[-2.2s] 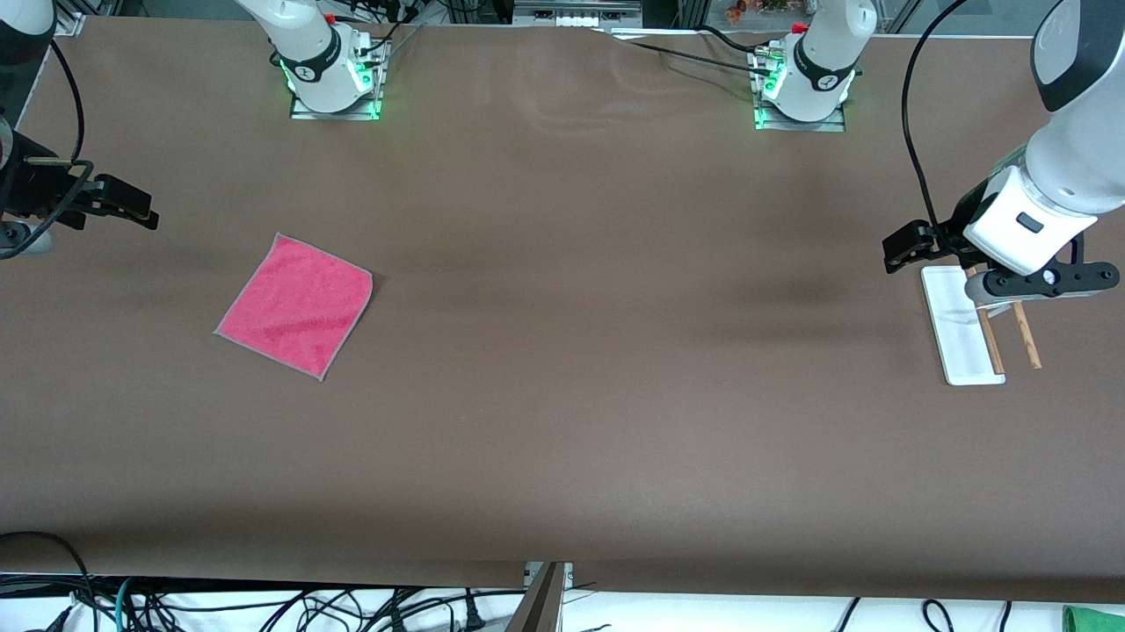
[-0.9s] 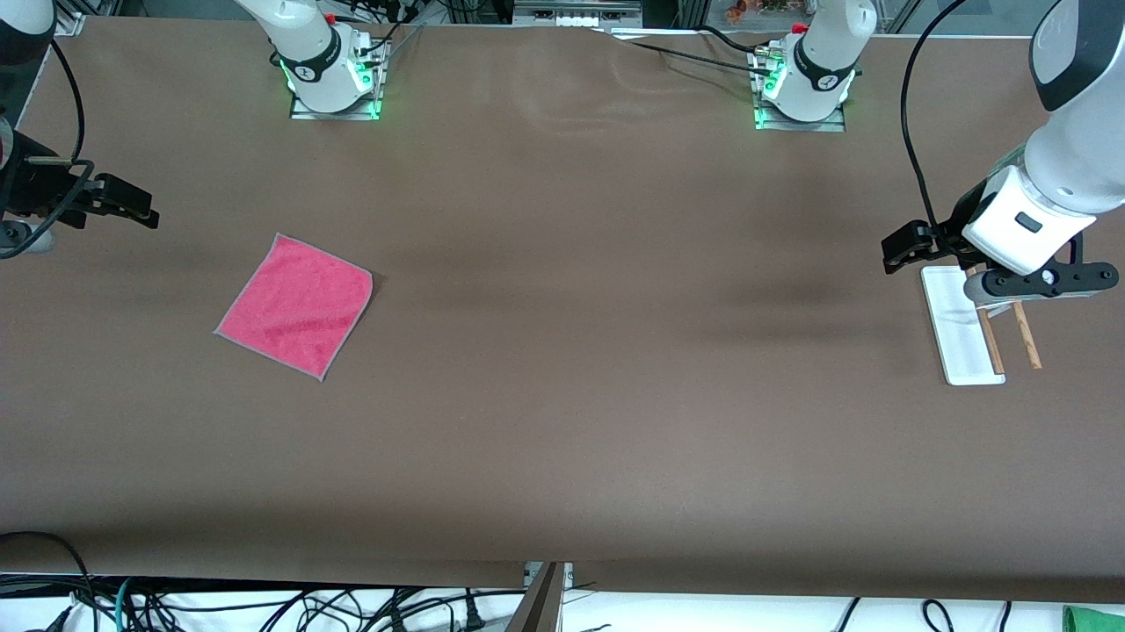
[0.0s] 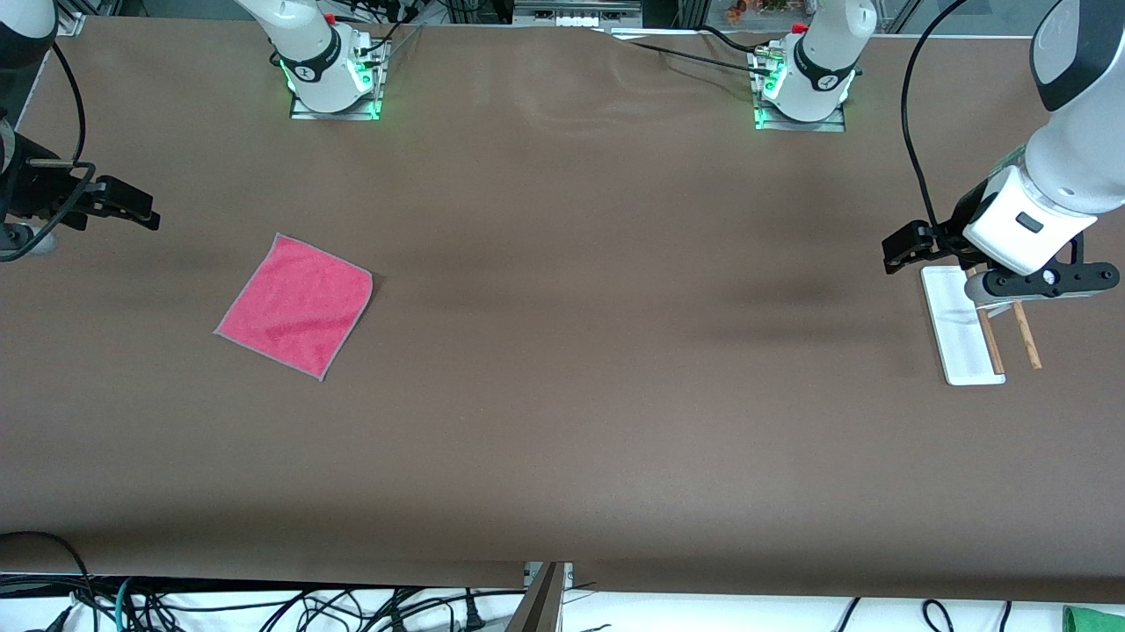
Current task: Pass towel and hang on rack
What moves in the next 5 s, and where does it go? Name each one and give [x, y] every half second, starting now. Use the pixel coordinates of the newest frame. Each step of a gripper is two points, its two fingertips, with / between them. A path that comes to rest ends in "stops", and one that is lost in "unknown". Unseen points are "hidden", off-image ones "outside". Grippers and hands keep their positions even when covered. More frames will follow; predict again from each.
robot's right gripper: [88, 224]/[155, 224] [99, 231]/[164, 231] [130, 237]/[188, 249] [182, 229]/[227, 257] [212, 203]/[249, 233] [228, 212]/[257, 241] [246, 225]/[273, 253] [253, 222]/[280, 249] [261, 219]/[287, 246] stops

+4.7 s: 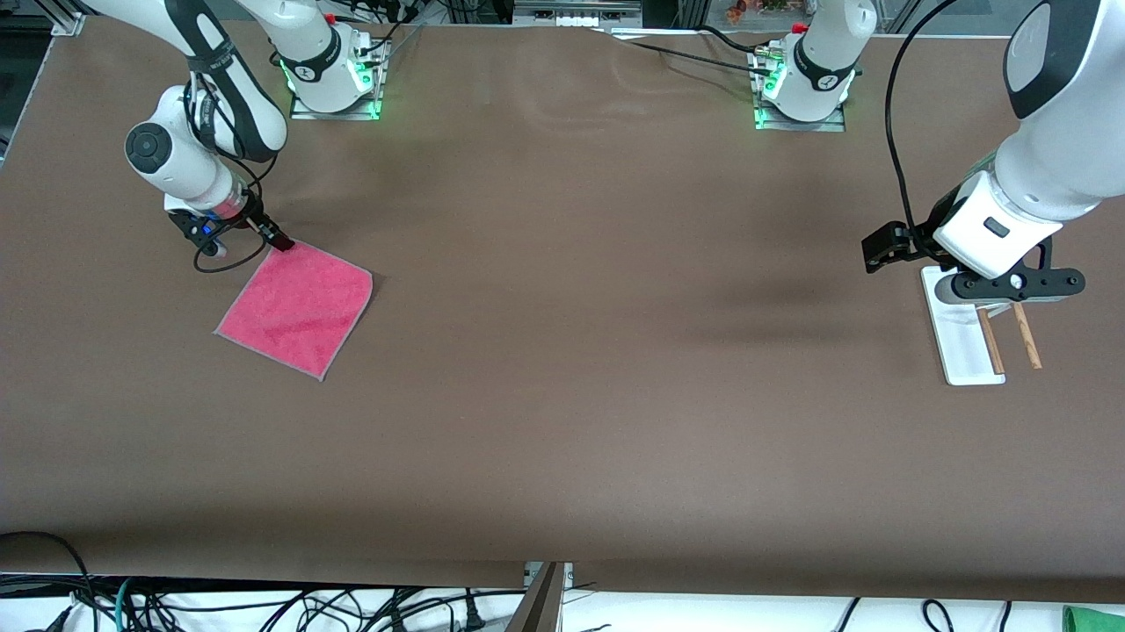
pink and grey towel: [297, 305] [297, 305] [298, 305] [299, 304] [300, 305] [303, 301] [309, 291] [333, 278] [372, 269] [411, 264] [451, 258]
robot's left gripper: [869, 265]/[937, 263] [869, 265]/[937, 263] [869, 265]/[937, 263] [868, 265]/[936, 263] [872, 261]/[939, 259] [870, 258]/[938, 255] [817, 259]/[882, 262] [811, 265]/[874, 273] [787, 265]/[827, 295] [711, 247]/[729, 296] [660, 249]/[665, 304]
robot's right gripper: [264, 221]/[288, 245] [268, 224]/[287, 243] [276, 230]/[290, 243] [287, 238]/[287, 238] [292, 242]/[292, 243] [289, 239]/[289, 240] [282, 231]/[283, 231] [304, 227]/[305, 228] [339, 230]/[340, 231] [388, 218]/[389, 219] [437, 201]/[438, 201]

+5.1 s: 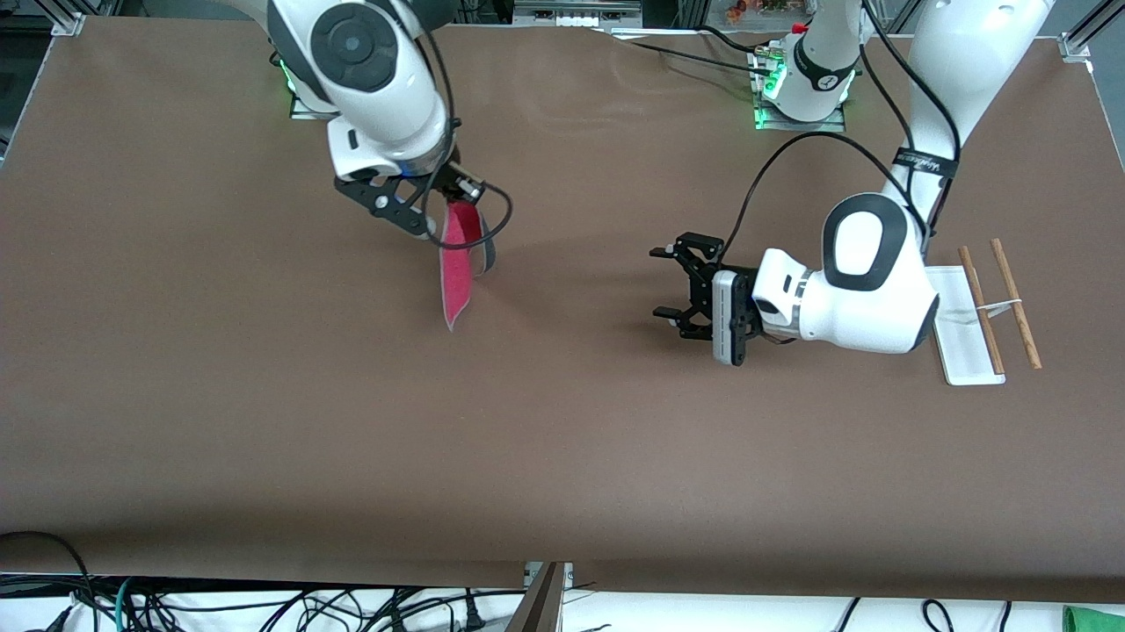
pink and grey towel: [462, 256] [497, 237] [516, 224] [540, 212] [548, 211] [549, 211] [547, 212] [547, 219] [580, 216] [701, 248] [848, 293]
robot's left gripper: [652, 253]/[655, 307] [613, 254]/[616, 309] [601, 265]/[600, 320] [583, 216]/[571, 270] [603, 201]/[581, 252] [601, 164]/[578, 213] [582, 182]/[578, 192] [580, 187]/[580, 188] [585, 188]/[584, 189] [693, 237]/[693, 238] [906, 264]/[905, 265]
robot's right gripper: [451, 196]/[452, 197] [491, 177]/[492, 178] [509, 164]/[510, 165] [531, 157]/[532, 157] [545, 157]/[547, 157] [550, 152]/[551, 153] [547, 155]/[548, 155] [547, 155]/[549, 155] [526, 152]/[557, 166] [464, 163]/[520, 189] [378, 212]/[436, 231]

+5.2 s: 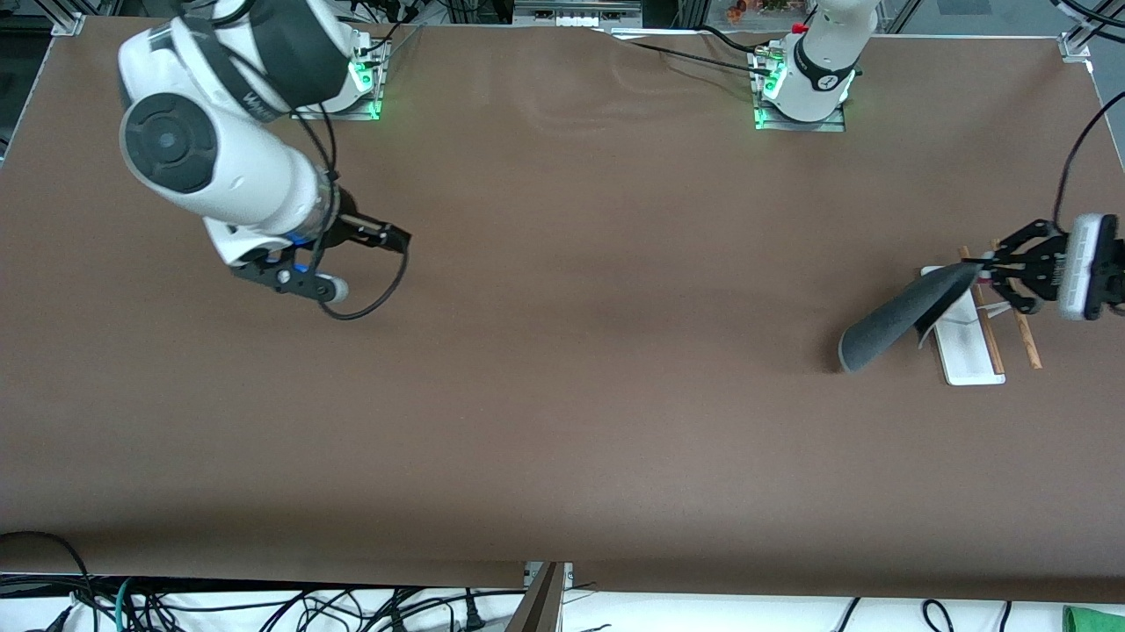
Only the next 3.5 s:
pink and grey towel: [911, 312] [976, 293] [1001, 285] [993, 287] [984, 289] stops
robot's left gripper: [963, 265]/[963, 266] [1067, 249]/[1067, 250] [1103, 260]/[1103, 261] [1103, 267]/[1108, 296] outside [1053, 280]/[1088, 330] [933, 292]/[982, 328] [891, 257]/[955, 283]
robot's right gripper: [340, 228]/[399, 245] [274, 251]/[333, 264] [212, 269]/[272, 278] [156, 261]/[214, 272] [93, 217]/[157, 224] [96, 212]/[160, 219] [97, 215]/[161, 222] [103, 219]/[166, 226]

